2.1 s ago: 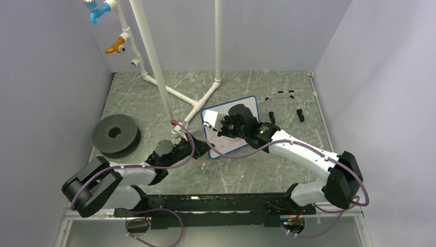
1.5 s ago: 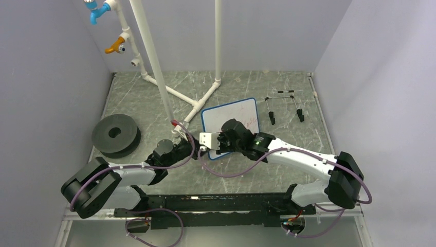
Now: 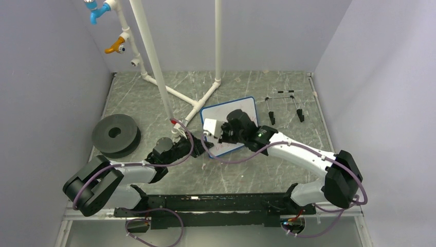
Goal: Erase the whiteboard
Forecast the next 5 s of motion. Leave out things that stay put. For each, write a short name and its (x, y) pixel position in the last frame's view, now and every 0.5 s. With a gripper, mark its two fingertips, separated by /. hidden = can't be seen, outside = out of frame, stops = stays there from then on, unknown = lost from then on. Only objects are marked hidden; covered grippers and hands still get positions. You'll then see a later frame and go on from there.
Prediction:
blue and black eraser: hidden hidden hidden hidden hidden hidden hidden hidden (228, 130) (228, 137) (228, 141)
robot's right gripper: (222, 133)/(222, 131) (222, 142)/(222, 140) (226, 127)/(226, 125) (224, 142)/(224, 141) (228, 131)/(229, 130) (230, 133)/(230, 132) (230, 137)/(230, 135) (232, 127)/(233, 125) (230, 140)/(230, 139) (235, 131)/(235, 130) (231, 145)/(231, 143)

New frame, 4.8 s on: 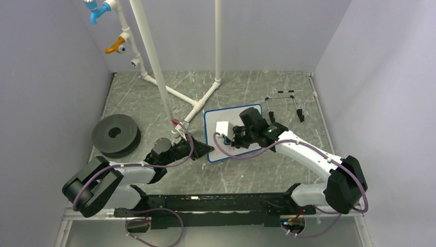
blue and black eraser: (228, 141) (228, 142) (227, 141) (221, 131) (227, 113) (229, 132) (238, 127) (238, 128) (234, 136) stops
robot's right gripper: (232, 142)/(232, 141) (237, 136)/(237, 135) (232, 143)/(232, 141) (242, 116)/(243, 115) (219, 120)/(220, 119) (234, 135)/(235, 134) (243, 125)/(243, 124) (233, 141)/(233, 139) (241, 130)/(242, 128) (241, 134)/(242, 133) (239, 143)/(240, 142)

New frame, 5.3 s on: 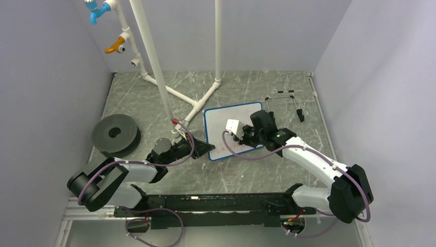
blue and black eraser: (236, 138) (241, 129) (243, 123) (237, 137) (240, 136) (247, 127) (237, 142) (238, 139) (239, 123) (240, 110) (240, 110)
robot's right gripper: (242, 139)/(242, 137) (241, 142)/(241, 141) (246, 125)/(247, 124) (242, 139)/(242, 138) (246, 135)/(246, 133) (250, 129)/(250, 128) (242, 144)/(242, 142) (246, 136)/(246, 134) (239, 132)/(239, 131) (231, 118)/(232, 117) (234, 115)/(235, 114)

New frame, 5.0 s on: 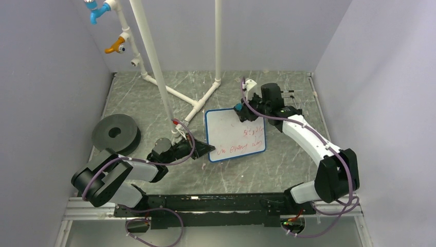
blue and black eraser: (240, 111) (239, 115) (236, 122) (238, 133) (243, 132) (243, 130) (245, 129) (242, 134) (242, 135) (245, 131) (247, 131)
robot's right gripper: (239, 113)/(240, 112) (214, 126)/(214, 125) (244, 124)/(245, 123) (242, 131)/(243, 130) (243, 137)/(243, 136) (249, 127)/(250, 126) (244, 140)/(244, 139) (249, 134)/(249, 132) (247, 137)/(247, 136) (247, 135)/(248, 133) (252, 129)/(253, 128)

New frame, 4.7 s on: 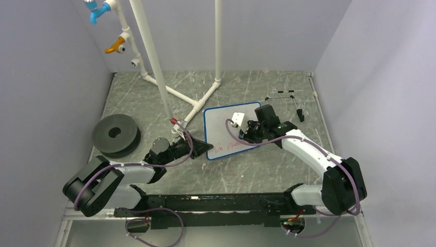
blue and black eraser: (243, 136) (251, 126) (249, 130) (248, 134) (247, 135) (247, 134) (254, 128) (251, 130) (240, 129) (238, 124) (243, 116)
robot's right gripper: (247, 137)/(247, 136) (252, 129)/(252, 128) (252, 133)/(252, 132) (249, 137)/(249, 136) (254, 133)/(255, 132) (252, 136)/(252, 135) (251, 136)/(252, 135) (252, 131)/(252, 130) (232, 135)/(233, 134) (242, 127)/(243, 126) (229, 124)/(229, 123)

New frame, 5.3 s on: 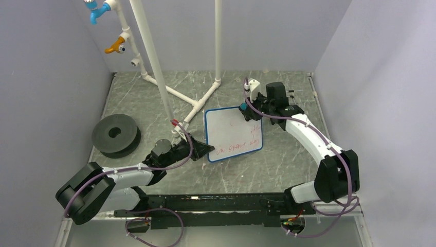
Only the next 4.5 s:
blue-framed whiteboard: (234, 133) (233, 133) (233, 134) (232, 136) (231, 133) (229, 130) (227, 128) (227, 127) (223, 124) (226, 127)
blue and black eraser: (245, 111) (248, 117) (245, 141) (254, 127) (248, 130) (243, 133) (247, 129) (249, 126) (239, 129) (249, 117)
robot's right gripper: (244, 112)/(245, 112) (231, 129)/(232, 128) (247, 142)/(247, 140) (254, 128)/(255, 127) (255, 128)/(256, 128) (241, 134)/(242, 134) (252, 127)/(253, 127) (242, 129)/(243, 128) (239, 129)/(240, 129) (249, 118)/(250, 118)

